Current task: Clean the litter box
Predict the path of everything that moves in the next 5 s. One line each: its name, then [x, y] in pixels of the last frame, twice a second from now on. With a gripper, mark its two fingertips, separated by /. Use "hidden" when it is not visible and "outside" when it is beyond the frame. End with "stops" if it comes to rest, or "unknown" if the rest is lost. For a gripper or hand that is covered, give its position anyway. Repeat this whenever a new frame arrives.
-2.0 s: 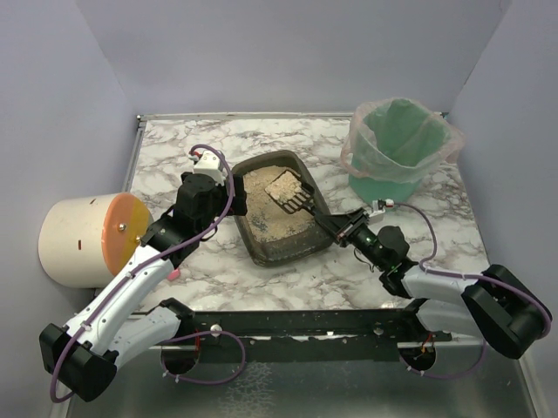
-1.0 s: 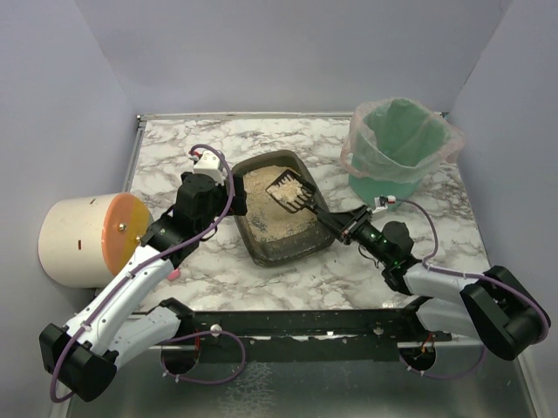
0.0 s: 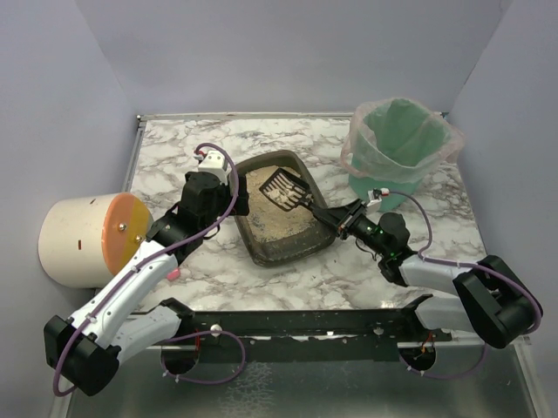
black slotted litter scoop: [296, 197] [297, 196] [298, 193] [307, 173] [337, 138] [396, 123] [428, 129] [407, 122] [403, 109] [356, 115] [309, 171]
small beige litter clumps: [282, 196] [285, 196] [287, 193] [294, 170] [325, 133] [386, 115] [421, 127] hidden hidden hidden hidden
robot's right gripper: [315, 210]/[315, 212] [315, 210]/[316, 212] [317, 209]/[318, 212] [324, 189]/[324, 191] [349, 153]/[350, 155] [403, 145]/[404, 148] [422, 152]/[427, 154] [410, 148]/[415, 147] [409, 136]/[415, 134] [369, 134]/[374, 132] [329, 179]/[332, 178]

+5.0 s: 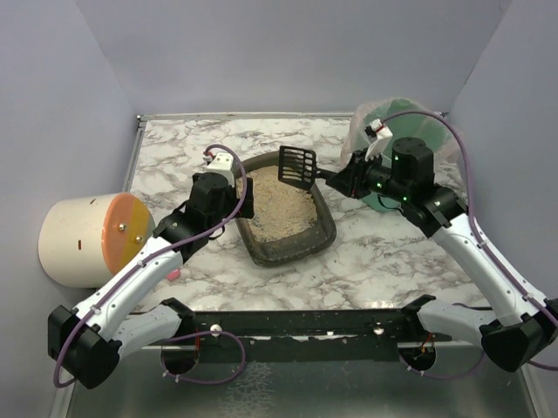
black slotted litter scoop: [309, 171] [309, 185] [310, 199] [318, 203] [319, 207] [319, 208] [320, 211] [326, 212] [329, 213] [328, 216] [322, 211]
dark gray litter tray: [283, 208] [283, 208] [282, 208] [281, 208] [282, 208] [279, 214] [278, 221] [288, 220] [293, 219] stops
robot's left gripper: [220, 194]/[252, 198] [220, 196]/[251, 198] [219, 174]/[248, 176] [226, 169]/[245, 172] [229, 173]/[237, 174] [221, 188]/[228, 189] [216, 209]/[223, 207] [227, 214]/[243, 209] [228, 211]/[250, 207] [224, 202]/[250, 204] [229, 211]/[252, 214]
robot's right gripper: [329, 180]/[332, 179] [318, 196]/[320, 195] [329, 205]/[332, 204] [339, 213]/[343, 213] [340, 214]/[343, 214] [337, 214]/[340, 214] [333, 216]/[336, 217] [339, 215]/[342, 217] [339, 214]/[342, 216] [337, 216]/[340, 219] [335, 210]/[338, 214]

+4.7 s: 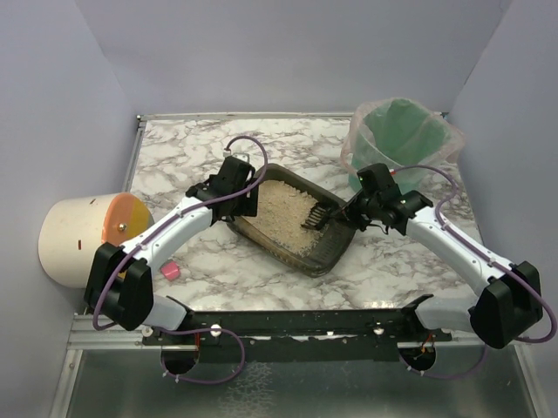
black slotted litter scoop: [325, 215] [320, 208] [310, 202] [297, 198] [289, 198] [285, 204] [288, 207] [297, 206] [305, 210] [309, 211] [312, 207]
cluster of beige litter clumps: hidden [294, 197] [288, 194] [277, 190] [270, 192] [268, 198] [272, 200] [282, 198] [292, 201] [295, 202] [298, 199]
robot's left gripper: [225, 206]/[251, 208] [232, 213]/[251, 215] [232, 212]/[247, 214] [232, 211]/[246, 213] [232, 210]/[245, 212] [232, 209]/[243, 211] [231, 209]/[243, 212] [227, 210]/[249, 215] [229, 186]/[257, 190] [225, 175]/[255, 178] [224, 177]/[253, 180]
robot's right gripper: [336, 215]/[339, 218] [331, 206]/[334, 209] [319, 200]/[322, 203] [304, 198]/[306, 200] [292, 202]/[294, 204] [295, 213]/[297, 214] [301, 217]/[303, 218] [316, 221]/[318, 222] [328, 227]/[329, 229] [329, 228]/[329, 229] [333, 222]/[333, 223]

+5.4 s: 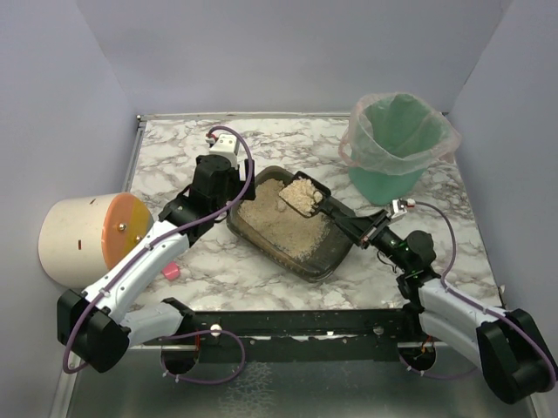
black slotted litter scoop: [316, 201] [311, 202] [310, 203] [309, 202] [307, 205] [310, 203] [309, 194] [323, 159] [359, 133] [406, 126] [425, 125]
cluster of beige litter clumps: [302, 195] [299, 197] [299, 198] [300, 198] [298, 201] [301, 200] [300, 193] [314, 156] [351, 127] [401, 117] [421, 122]
robot's right gripper: [336, 219]/[336, 220] [333, 218]/[332, 220] [333, 216]/[332, 218] [335, 215]/[335, 217] [331, 216]/[331, 218] [331, 215]/[331, 217] [332, 212]/[332, 213] [341, 183]/[341, 185] [369, 149]/[370, 152] [411, 143]/[413, 146] [423, 145]/[428, 148]

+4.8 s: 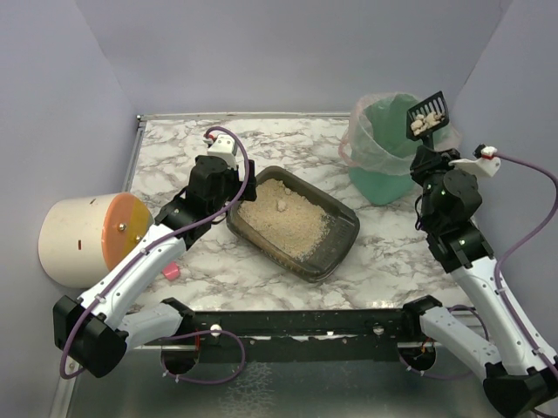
black slotted litter scoop: [427, 130] [422, 118] [414, 106] [400, 107] [375, 111] [333, 155] [326, 195] [323, 210] [318, 209] [310, 207] [299, 204]
robot's left gripper: [225, 176]/[255, 179] [227, 176]/[257, 180] [234, 178]/[264, 183] [234, 178]/[265, 184] [234, 178]/[265, 183] [229, 182]/[260, 186] [227, 191]/[257, 194] [224, 204]/[250, 205] [230, 207]/[250, 208] [233, 208]/[247, 209] [233, 209]/[243, 209]
robot's right gripper: [424, 147]/[428, 150] [419, 138]/[425, 139] [414, 125]/[420, 124] [408, 120]/[414, 118] [386, 126]/[391, 124] [350, 169]/[353, 169] [343, 198]/[347, 199] [337, 215]/[341, 216] [333, 216]/[336, 218] [318, 208]/[321, 210] [311, 205]/[314, 208]

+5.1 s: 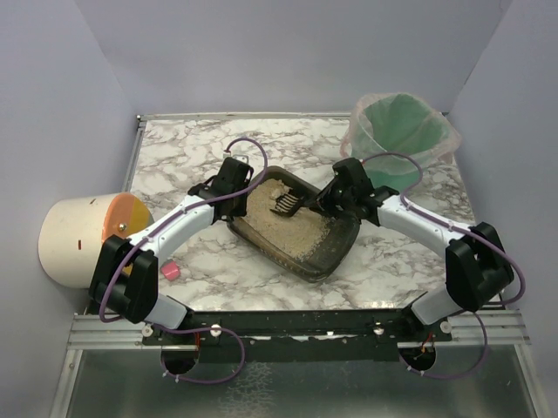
black slotted litter scoop: [297, 204] [287, 199] [289, 202] [293, 206] [297, 209] [300, 205] [302, 196] [305, 187] [308, 176] [327, 152] [361, 120]
pair of beige litter clumps: [276, 192] [272, 195] [272, 197] [276, 200] [280, 202] [284, 198] [288, 191] [292, 183] [295, 173] [313, 148] [348, 112]
robot's left gripper: [234, 208]/[242, 209] [234, 208]/[242, 209] [235, 208]/[242, 209] [234, 208]/[243, 209] [233, 209]/[253, 212] [231, 198]/[258, 201] [226, 186]/[255, 189] stops
robot's right gripper: [310, 204]/[312, 207] [295, 202]/[297, 205] [297, 208]/[299, 210] [302, 213]/[304, 215] [310, 220]/[311, 222] [321, 218]/[322, 219] [328, 215]/[328, 216] [329, 205]/[329, 207] [326, 204]/[326, 206] [342, 176]/[342, 177] [385, 144]/[386, 146]

